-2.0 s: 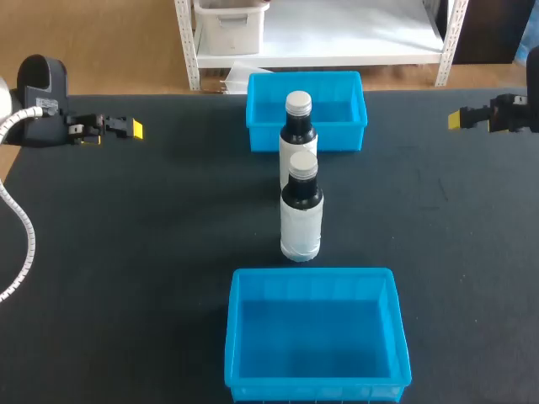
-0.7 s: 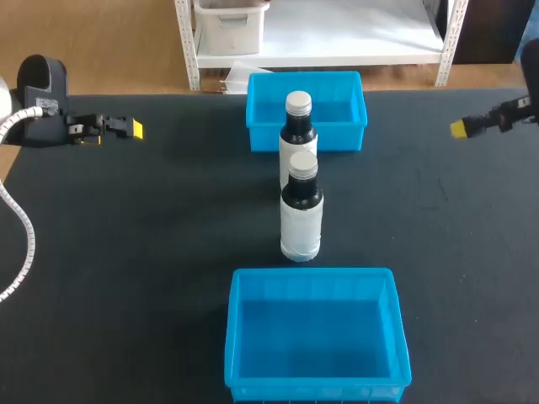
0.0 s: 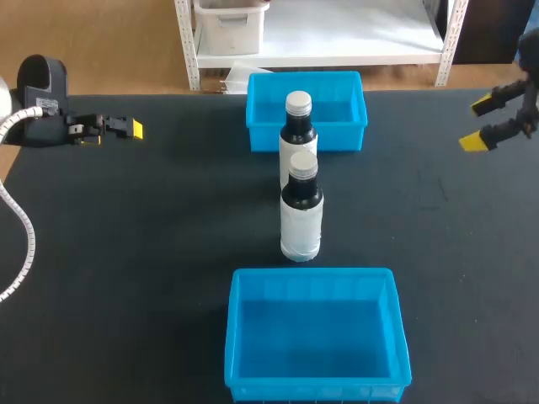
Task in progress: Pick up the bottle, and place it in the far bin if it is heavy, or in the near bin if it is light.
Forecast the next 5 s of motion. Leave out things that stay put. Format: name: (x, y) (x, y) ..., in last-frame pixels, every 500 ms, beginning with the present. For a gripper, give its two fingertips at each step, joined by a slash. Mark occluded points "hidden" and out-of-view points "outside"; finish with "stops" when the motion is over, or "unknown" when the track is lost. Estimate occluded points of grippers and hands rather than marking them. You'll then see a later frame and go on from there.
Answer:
dark bottle with white label and cap: (302, 210) (302, 210) (302, 210) (302, 210) (302, 210) (302, 210) (302, 210) (302, 210) (302, 211) (303, 206) (307, 182)
robot's right gripper: (463, 146)/(471, 114) (442, 173)/(433, 134) (395, 194)/(393, 153) (352, 200)/(347, 158) (323, 203)/(319, 162) (304, 209)/(300, 169) (294, 206)/(293, 167) (294, 203)/(292, 169) (294, 201)/(292, 173) (292, 195)/(291, 178) (297, 165)/(297, 146)

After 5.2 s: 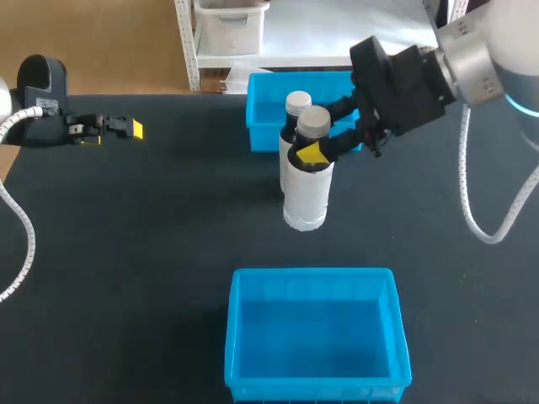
dark bottle with white label and cap: (309, 172) (302, 217) (295, 263) (290, 295) (281, 301) stops
robot's right gripper: (300, 155)/(299, 135) (296, 178)/(293, 154) (287, 245)/(281, 220) (281, 284)/(272, 259) (273, 293)/(264, 268) (268, 291)/(259, 267) (270, 294)/(260, 270) (276, 302)/(260, 263) (314, 277)/(299, 228) (371, 205)/(367, 162) (361, 158)/(359, 120)

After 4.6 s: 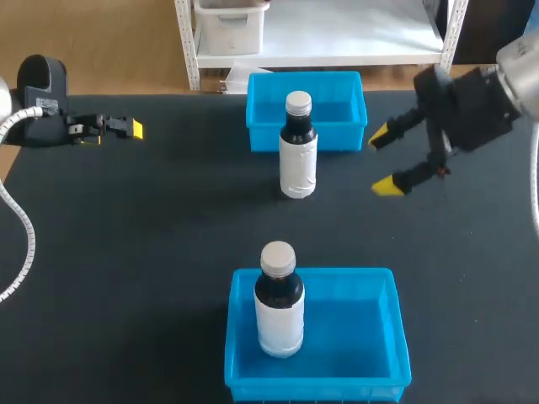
dark bottle with white label and cap: (298, 148) (298, 148) (298, 148) (298, 148) (298, 148) (298, 148) (298, 147) (307, 132) (339, 119) (363, 164) (372, 226)
robot's right gripper: (376, 189)/(373, 147) (355, 154)/(353, 117) (326, 135)/(324, 101) (307, 135)/(306, 104) (295, 137)/(294, 105) (292, 136)/(292, 107) (292, 129)/(291, 115) (298, 117)/(297, 101) (333, 97)/(330, 80) (376, 123)/(370, 103) (368, 211)/(358, 185)

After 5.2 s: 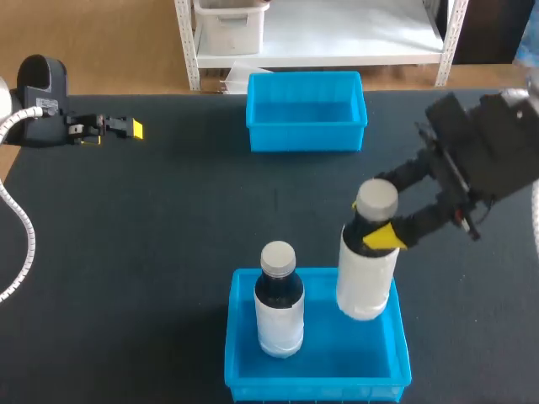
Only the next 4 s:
dark bottle with white label and cap: (369, 252) (363, 290) (355, 298) (349, 298) (349, 304) stops
robot's right gripper: (366, 238)/(357, 210) (360, 279)/(353, 250) (352, 287)/(344, 260) (346, 287)/(338, 261) (346, 293)/(338, 267) (348, 293)/(339, 262) (365, 294)/(351, 240) (426, 231)/(416, 184) (417, 181)/(418, 142)

